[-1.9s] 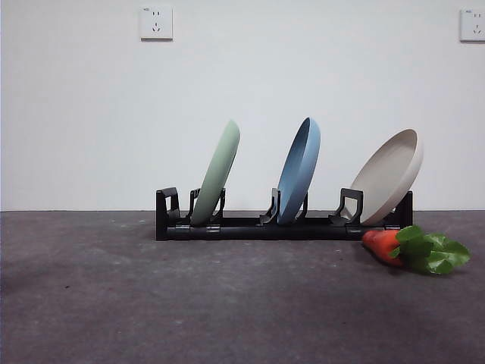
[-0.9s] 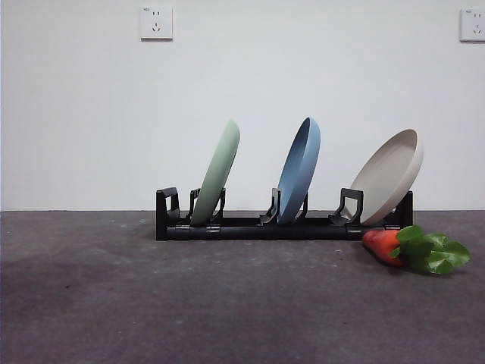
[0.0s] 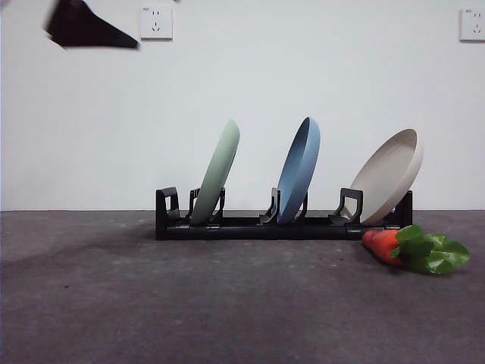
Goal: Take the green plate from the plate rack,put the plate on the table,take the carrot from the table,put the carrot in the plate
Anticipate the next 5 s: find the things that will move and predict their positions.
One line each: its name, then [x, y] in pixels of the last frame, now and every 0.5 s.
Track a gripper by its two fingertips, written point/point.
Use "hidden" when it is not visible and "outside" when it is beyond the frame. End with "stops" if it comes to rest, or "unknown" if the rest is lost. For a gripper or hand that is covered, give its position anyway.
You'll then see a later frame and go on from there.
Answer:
green plate: [215, 173] [215, 173] [215, 173] [216, 170] [216, 103] [204, 125] [205, 206] [232, 257] [233, 262] stops
carrot with green leaves: [416, 250] [416, 250] [416, 250] [416, 250] [416, 250] [416, 250] [416, 250] [416, 250] [416, 250] [417, 250] [416, 239]
left gripper: [139, 45]/[178, 1] [209, 123]/[251, 105] [222, 141]/[244, 135] [224, 141]/[236, 140] [219, 61]/[230, 61] [213, 97]/[223, 100] [216, 208]/[225, 214] [212, 275]/[244, 290] [213, 159]/[262, 170] outside outside
right gripper: outside outside outside outside outside outside outside [453, 59]/[483, 85] [403, 143]/[465, 161] [364, 233]/[432, 236] [377, 247]/[419, 238]

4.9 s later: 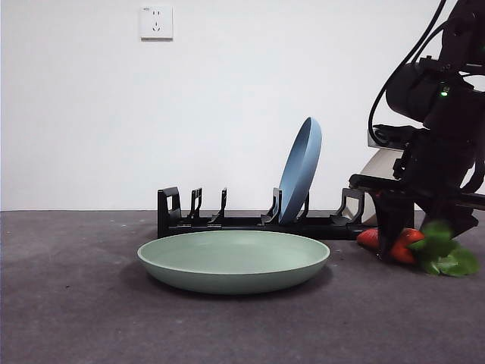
carrot with green leaves: [421, 249] [381, 164] [261, 238] [253, 253] stops
right gripper: [382, 258]/[424, 249] [343, 167]/[390, 160] [220, 243]/[271, 232] [214, 260]/[282, 247] [263, 77]/[348, 118] outside outside outside outside outside outside

